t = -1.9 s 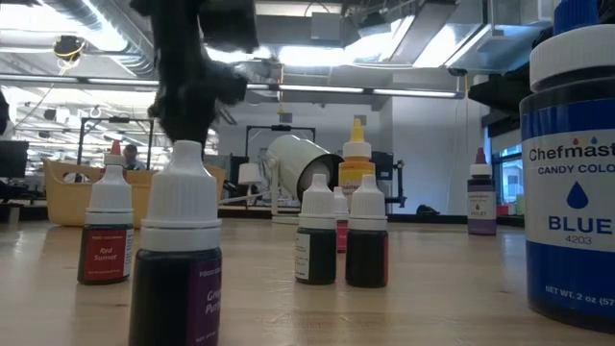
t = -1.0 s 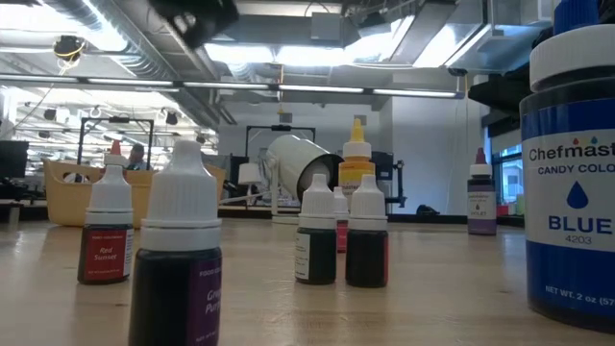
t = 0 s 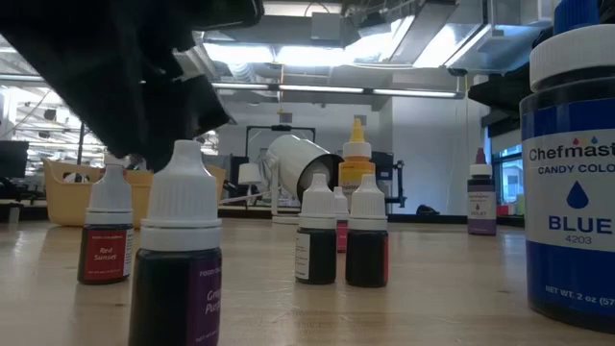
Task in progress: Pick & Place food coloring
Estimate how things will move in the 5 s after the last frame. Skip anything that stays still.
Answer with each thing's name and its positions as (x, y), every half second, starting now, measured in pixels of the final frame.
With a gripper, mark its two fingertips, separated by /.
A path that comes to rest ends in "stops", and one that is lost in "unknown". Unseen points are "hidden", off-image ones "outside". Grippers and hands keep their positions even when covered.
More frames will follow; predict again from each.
small Red Sunset food coloring bottle: (107, 231) (110, 230) (123, 228) (125, 225) (105, 238) (85, 251) (86, 251) (83, 252) (82, 228) (81, 204) (140, 107)
robot's left gripper: (179, 189)/(130, 156) (151, 207)/(98, 197) (136, 225)/(102, 224) (143, 190)/(128, 187) (167, 62)/(167, 62) (202, 42)/(202, 41) (216, 55)/(210, 32) (180, 162)/(150, 152) (135, 268)/(88, 281) (115, 214)/(101, 214) (173, 81)/(174, 80)

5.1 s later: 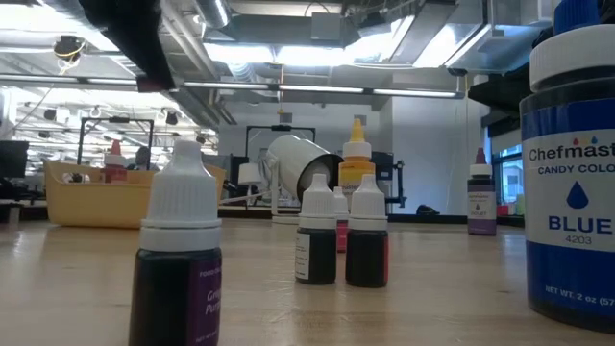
small Red Sunset food coloring bottle: (156, 82) (150, 152) hidden hidden hidden hidden hidden hidden hidden hidden hidden
robot's left gripper: (172, 91)/(172, 92) (172, 150)/(171, 152) (170, 195)/(169, 197) (179, 202)/(178, 204) (179, 200)/(178, 202) (235, 77)/(234, 68) outside outside outside outside outside
robot's right gripper: (470, 86)/(468, 89) (470, 86)/(468, 89) (470, 86)/(468, 89) (470, 86)/(468, 89) (470, 86)/(468, 89) (470, 86)/(468, 89) (470, 83)/(468, 86) (470, 85)/(468, 89) (470, 91)/(469, 95) (471, 100)/(469, 103) (472, 100)/(470, 103)

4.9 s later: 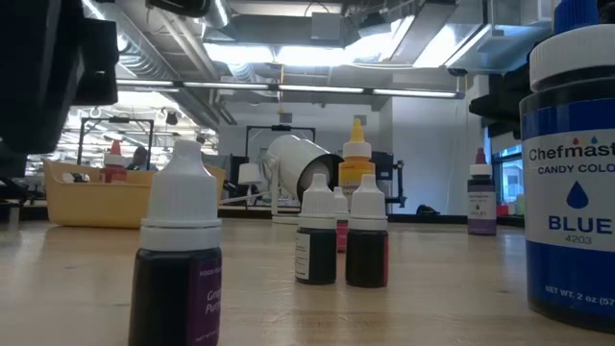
robot's left gripper: (29, 152)/(4, 116) outside outside outside outside outside outside outside (41, 294)/outside (42, 297)/outside (7, 301)/outside

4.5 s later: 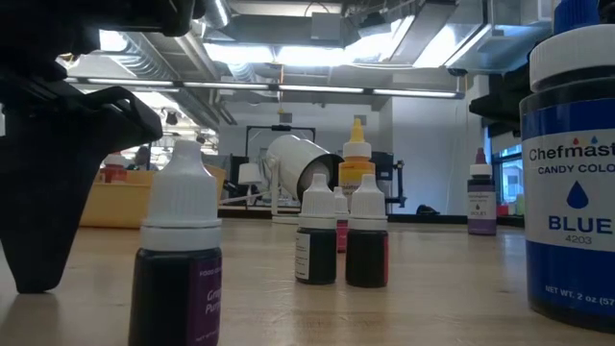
robot's left gripper: (42, 297)/outside (7, 301)/outside (101, 272)/(82, 279) (160, 104)/(160, 105) (164, 152)/(164, 155) (179, 193)/(182, 194) (189, 190)/(192, 191) (194, 182)/(199, 183) (271, 97)/(275, 88) (319, 33)/(323, 18) (298, 23)/(299, 11)
robot's right gripper: (472, 100)/(470, 103) (472, 100)/(470, 103) (472, 100)/(470, 103) (472, 100)/(470, 103) (470, 101)/(469, 104) (470, 101)/(469, 104) (470, 101)/(469, 104) (470, 101)/(469, 104) (470, 101)/(469, 104) (473, 90)/(470, 95) (483, 36)/(470, 60)

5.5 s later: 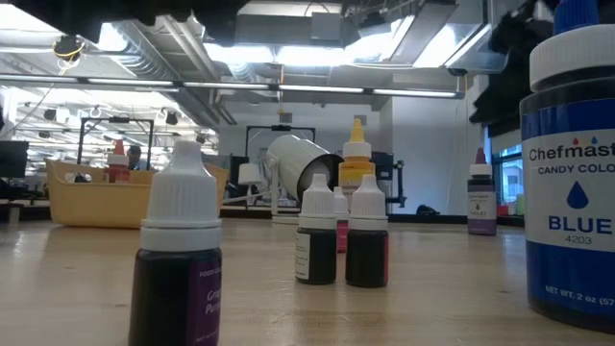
violet Chefmaster food coloring bottle: (481, 196) (481, 196) (454, 150) (420, 93) (322, 49) (200, 74) (161, 164) (169, 180) stops
robot's right gripper: (474, 103)/(471, 117) (470, 163)/(472, 166) (470, 174)/(471, 175) (423, 91)/(424, 97) outside/(322, 10) (185, 19)/(186, 33) (153, 132)/(158, 139) (153, 139)/(159, 148) (150, 123)/(160, 141) (247, 38)/(234, 71) (383, 34)/(369, 57)

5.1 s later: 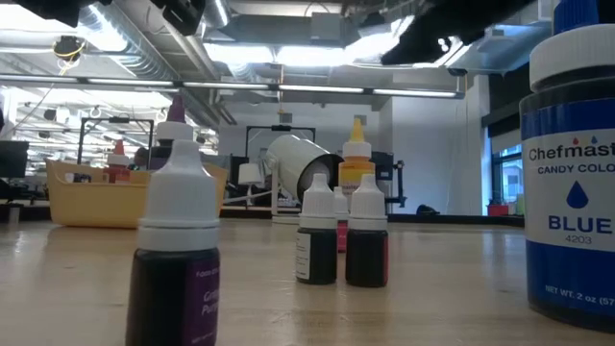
violet Chefmaster food coloring bottle: (171, 179) (171, 179) (171, 179) (161, 179) (158, 178) (154, 178) (149, 178) (155, 137) (143, 123) (117, 144) (95, 161)
robot's left gripper: outside (204, 12)/outside (211, 103)/(195, 84) (187, 143)/(172, 131) (182, 143)/(169, 129) (179, 145)/(167, 132) (172, 146)/(157, 137) (173, 100)/(164, 85) (135, 95)/(135, 88) (106, 121)/(112, 120) (105, 139)/(113, 140)
robot's right gripper: (400, 36)/(383, 57) (420, 36)/(405, 57) (417, 39)/(404, 61) (417, 39)/(404, 61) (417, 40)/(404, 61) (418, 41)/(404, 62) stops

